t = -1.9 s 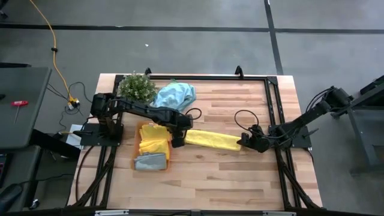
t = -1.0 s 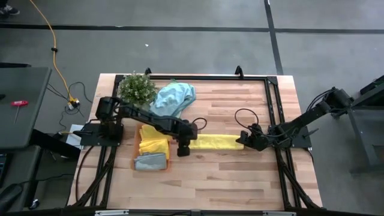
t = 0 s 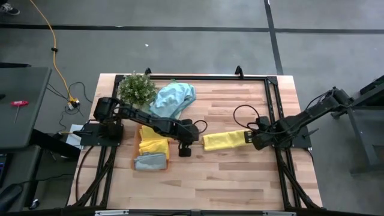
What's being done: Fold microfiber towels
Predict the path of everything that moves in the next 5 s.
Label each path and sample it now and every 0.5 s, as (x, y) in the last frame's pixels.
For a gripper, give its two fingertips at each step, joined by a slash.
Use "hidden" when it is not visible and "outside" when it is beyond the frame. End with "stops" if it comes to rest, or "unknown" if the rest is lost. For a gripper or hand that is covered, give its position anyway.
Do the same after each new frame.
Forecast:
yellow microfiber towel: (226, 140) (224, 140) (218, 140) (212, 140) (212, 140) (213, 140) (210, 139) (205, 138) (203, 138) (197, 137) (196, 136)
robot's left gripper: (194, 142)/(194, 142) (200, 142)/(200, 142) (200, 142)/(200, 142) (200, 141)/(200, 141) (197, 132)/(197, 132) (209, 136)/(209, 136) (199, 138)/(199, 138) (197, 134)/(197, 134) (204, 136)/(204, 136) (194, 135)/(194, 135) (190, 132)/(190, 132)
robot's right gripper: (252, 136)/(252, 136) (237, 139)/(237, 139) (219, 140)/(219, 140) (209, 138)/(212, 138) (208, 130)/(214, 129) (226, 133)/(230, 130) (227, 132)/(229, 131) (227, 132)/(229, 131) (227, 132)/(229, 131) (227, 133)/(229, 131) (214, 131)/(217, 126)

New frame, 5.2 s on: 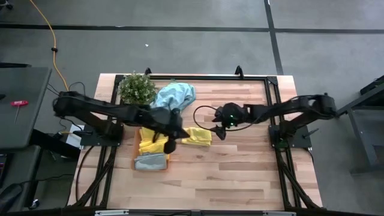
yellow microfiber towel: (196, 136) (196, 137) (197, 137) (196, 137) (188, 126) (184, 108) (184, 101) (185, 103) (186, 104) (187, 102) (188, 101)
robot's left gripper: (189, 137)/(189, 137) (175, 140)/(175, 140) (175, 137)/(175, 137) (153, 102)/(153, 102) (146, 103)/(146, 103) (164, 114)/(164, 117) (176, 108)/(175, 109) (184, 106)/(184, 107) (189, 104)/(190, 106) (184, 102)/(186, 104) (185, 101)/(186, 102)
robot's right gripper: (209, 130)/(212, 122) (198, 133)/(198, 124) (201, 139)/(200, 132) (205, 142)/(205, 142) (189, 125)/(189, 125) (189, 106)/(189, 106) (189, 101)/(189, 101) (189, 103)/(189, 103) (190, 104)/(190, 104) (190, 101)/(190, 101) (191, 100)/(191, 100)

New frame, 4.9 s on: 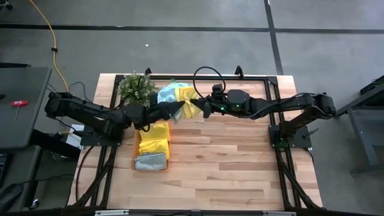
yellow microfiber towel: (188, 101) (188, 102) (188, 102) (188, 103) (184, 105) (163, 117) (154, 127) (154, 136) (154, 146) (154, 143) (154, 140)
robot's left gripper: (184, 101)/(185, 101) (186, 100)/(187, 100) (189, 101)/(191, 102) (190, 100)/(191, 100) (191, 101)/(191, 101) (165, 103)/(165, 103) (148, 139)/(148, 139) (149, 142)/(149, 142) (150, 150)/(150, 150) (149, 150)/(149, 150) (155, 141)/(154, 142)
robot's right gripper: (191, 101)/(191, 101) (191, 101)/(191, 101) (191, 101)/(191, 101) (191, 101)/(191, 101) (192, 101)/(192, 100) (212, 87)/(216, 83) (212, 89)/(216, 85) (212, 92)/(217, 88) stops

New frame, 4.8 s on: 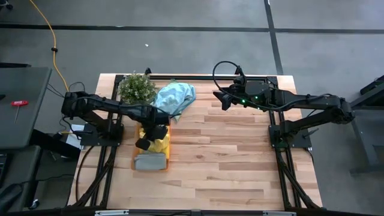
light blue microfiber towel: (173, 99) (173, 99) (173, 99) (173, 99) (173, 99) (174, 100) (177, 103) (188, 112) (206, 125) (221, 135) (221, 135)
robot's left gripper: (155, 141)/(154, 142) (155, 137)/(153, 141) (159, 125)/(156, 134) (170, 114)/(171, 121) (177, 105)/(181, 111) (177, 100)/(181, 106) (179, 105)/(179, 105) (213, 113)/(213, 113) (221, 120)/(222, 122) (208, 106)/(211, 113) (198, 112)/(203, 118)
robot's right gripper: (214, 93)/(219, 89) (214, 92)/(219, 89) (214, 93)/(219, 89) (213, 95)/(219, 92) (209, 99)/(215, 95) (213, 97)/(218, 93) (213, 96)/(218, 93) (224, 88)/(228, 84) (235, 83)/(239, 80) (232, 88)/(236, 85) (232, 93)/(236, 89)

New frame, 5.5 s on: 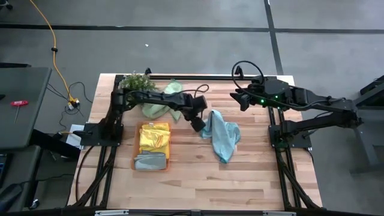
light blue microfiber towel: (221, 135) (221, 134) (220, 134) (212, 143) (207, 144) stops
robot's left gripper: (194, 119)/(197, 124) (194, 123)/(195, 125) (201, 117)/(201, 117) (204, 121)/(204, 121) (197, 125)/(197, 125) (197, 133)/(197, 133) stops
robot's right gripper: (230, 94)/(235, 90) (230, 94)/(235, 90) (230, 94)/(235, 90) (229, 100)/(233, 96) (233, 122)/(238, 117) (223, 140)/(225, 133) (219, 144)/(220, 136) (219, 140)/(219, 140) (217, 141)/(218, 137) (217, 143)/(218, 136) (216, 140)/(218, 136)

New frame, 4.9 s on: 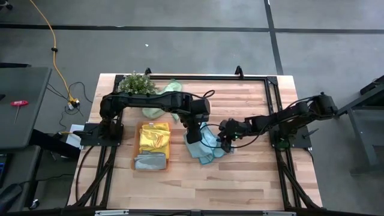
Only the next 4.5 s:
light blue microfiber towel: (207, 145) (207, 145) (207, 145) (207, 145) (207, 145) (207, 145) (207, 140) (211, 119) (211, 111) (209, 134)
robot's left gripper: (198, 133)/(198, 133) (198, 133)/(198, 133) (198, 133)/(198, 133) (198, 133)/(198, 133) (198, 133)/(198, 133) (199, 132)/(199, 132) (198, 132)/(198, 132) (192, 101)/(192, 101) (181, 97)/(181, 97) (167, 128)/(167, 128)
robot's right gripper: (216, 140)/(217, 136) (217, 141)/(218, 138) (216, 140)/(218, 138) (216, 139)/(218, 137) (216, 139)/(218, 136) (217, 139)/(218, 137) (216, 140)/(216, 140) (228, 112)/(228, 112) (242, 95)/(242, 95) (258, 130)/(258, 130)

